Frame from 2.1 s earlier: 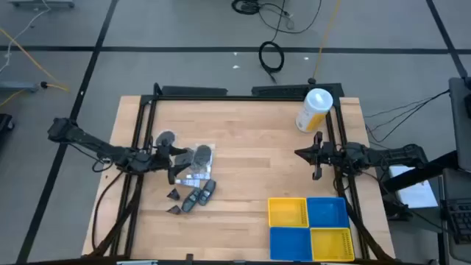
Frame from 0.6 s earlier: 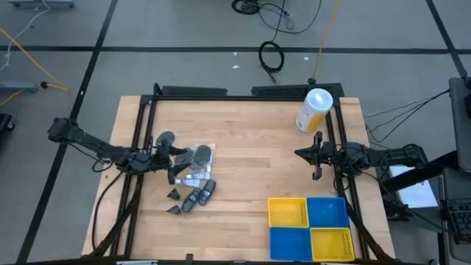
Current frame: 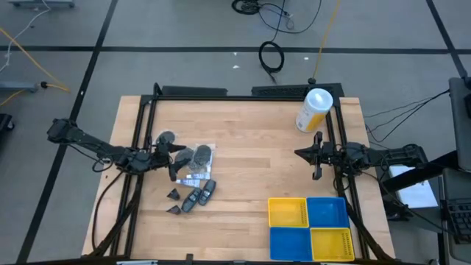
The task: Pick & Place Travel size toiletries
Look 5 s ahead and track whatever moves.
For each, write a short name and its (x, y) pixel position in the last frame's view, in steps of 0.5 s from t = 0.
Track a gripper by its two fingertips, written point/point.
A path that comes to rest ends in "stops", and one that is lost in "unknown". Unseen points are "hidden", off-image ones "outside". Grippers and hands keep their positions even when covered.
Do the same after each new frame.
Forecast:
dark squeeze tube: (174, 194) (174, 194) (174, 194) (174, 194) (174, 194) hidden hidden hidden hidden (186, 182) (206, 168)
robot's left gripper: (188, 148)/(192, 160) (188, 148)/(192, 160) (188, 146)/(192, 156) (191, 159)/(191, 170) (182, 173)/(186, 183) (175, 184)/(181, 194) (165, 188)/(173, 197) (166, 188)/(172, 194) (170, 190)/(170, 190) (174, 181)/(174, 181) (205, 168)/(205, 168)

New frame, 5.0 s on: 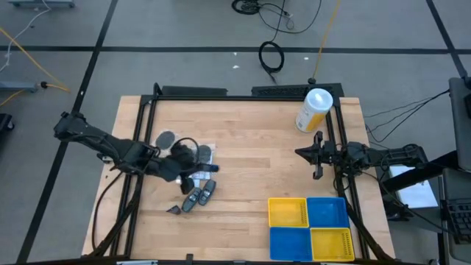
dark squeeze tube: (206, 168) (221, 163) (235, 159) (249, 154) (252, 157) (254, 160) (254, 159) (254, 159) (259, 164) (277, 189) (298, 218)
robot's left gripper: (205, 168)/(205, 168) (232, 157)/(232, 157) (244, 154)/(244, 154) (244, 154)/(244, 154) (244, 155)/(244, 155) (247, 159)/(247, 159) (247, 159)/(247, 160) (247, 159)/(247, 159) (246, 161)/(246, 164) (239, 159)/(238, 170) (237, 159)/(237, 171)
robot's right gripper: (295, 152)/(295, 152) (292, 156)/(292, 156) (277, 162)/(277, 162) (265, 170)/(264, 161) (264, 166)/(263, 153) (263, 166)/(262, 153) (261, 165)/(260, 153) (261, 163)/(260, 156) (265, 165)/(264, 158) (291, 190)/(287, 185) (311, 223)/(308, 219)

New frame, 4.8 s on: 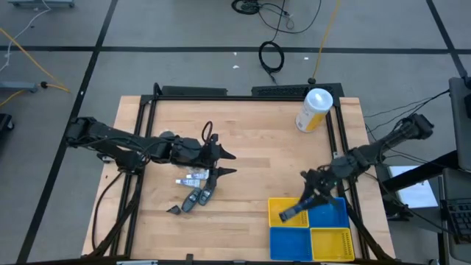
dark squeeze tube: (292, 211) (306, 228) (320, 245) (331, 251) (332, 246) (333, 245) (330, 243) stops
robot's left gripper: (237, 159)/(237, 171) (237, 159)/(237, 171) (237, 159)/(237, 171) (237, 159)/(237, 171) (237, 159)/(237, 171) (237, 159)/(237, 171) (237, 159)/(237, 171) (235, 161)/(235, 172) (221, 164)/(223, 174) (195, 180)/(198, 189) (181, 195)/(185, 203)
robot's right gripper: (305, 211)/(301, 207) (319, 236)/(318, 233) (331, 251)/(332, 248) (338, 251)/(340, 248) (340, 247)/(342, 244) (337, 245)/(341, 239) (333, 240)/(336, 235) (294, 210)/(295, 204) (271, 179)/(272, 171) (263, 173)/(264, 165) (261, 173)/(261, 166)

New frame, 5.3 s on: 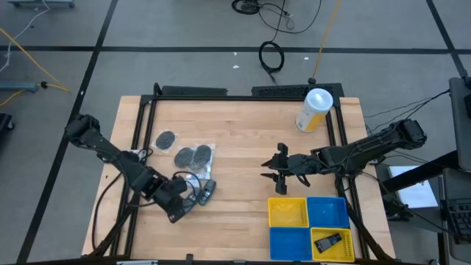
dark squeeze tube: hidden hidden hidden hidden hidden (195, 200) (220, 178) (241, 165) (245, 164) stops
robot's left gripper: (176, 201)/(180, 210) (172, 205)/(177, 214) (170, 203)/(175, 212) (172, 207)/(172, 208) (170, 206)/(170, 206) (189, 199)/(189, 199) (215, 177)/(215, 177) (236, 165)/(236, 165) (243, 166)/(243, 166) stops
robot's right gripper: (261, 173)/(261, 165) (260, 173)/(261, 165) (260, 173)/(261, 165) (260, 173)/(261, 165) (260, 173)/(261, 165) (260, 173)/(261, 165) (258, 173)/(259, 165) (255, 171)/(256, 163) (254, 166)/(255, 157) stops

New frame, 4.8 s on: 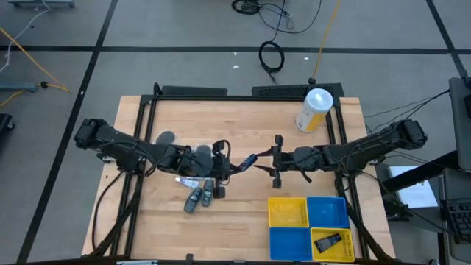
dark squeeze tube: (247, 163) (247, 164) (249, 166) (249, 167) (249, 168) (256, 175) (272, 195) (288, 214) (307, 229) (326, 237) (333, 239)
robot's left gripper: (243, 169)/(243, 169) (242, 169)/(242, 169) (245, 168)/(245, 168) (245, 168)/(245, 168) (245, 168)/(245, 168) (245, 163)/(245, 169) (244, 159)/(245, 173) stops
robot's right gripper: (254, 166)/(254, 157) (254, 166)/(255, 151) (254, 174)/(254, 160) (254, 173)/(254, 161) (254, 170)/(254, 164) (255, 170)/(255, 164) (266, 183)/(265, 176) (299, 220)/(296, 214) (320, 236)/(319, 232) (339, 247)/(342, 243) (347, 251)/(350, 248)

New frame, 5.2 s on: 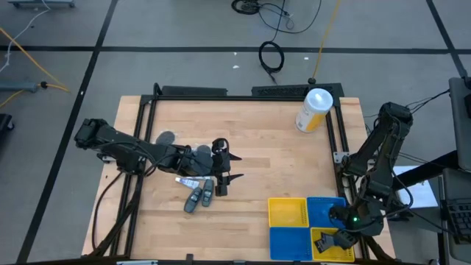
dark squeeze tube: (333, 239) (329, 249) (329, 255) stops
robot's left gripper: (243, 159)/(244, 174) (243, 159)/(244, 174) (243, 159)/(244, 174) (231, 161)/(233, 175) (206, 150)/(212, 160) (177, 134)/(186, 141) (171, 132)/(179, 138) (171, 135)/(179, 141) (169, 137)/(177, 143) (169, 137)/(177, 143) (173, 141)/(173, 141)
robot's right gripper: (346, 250)/(349, 247) (341, 250)/(348, 244) (328, 250)/(331, 245) (288, 211)/(288, 203) (274, 178)/(275, 168) stops

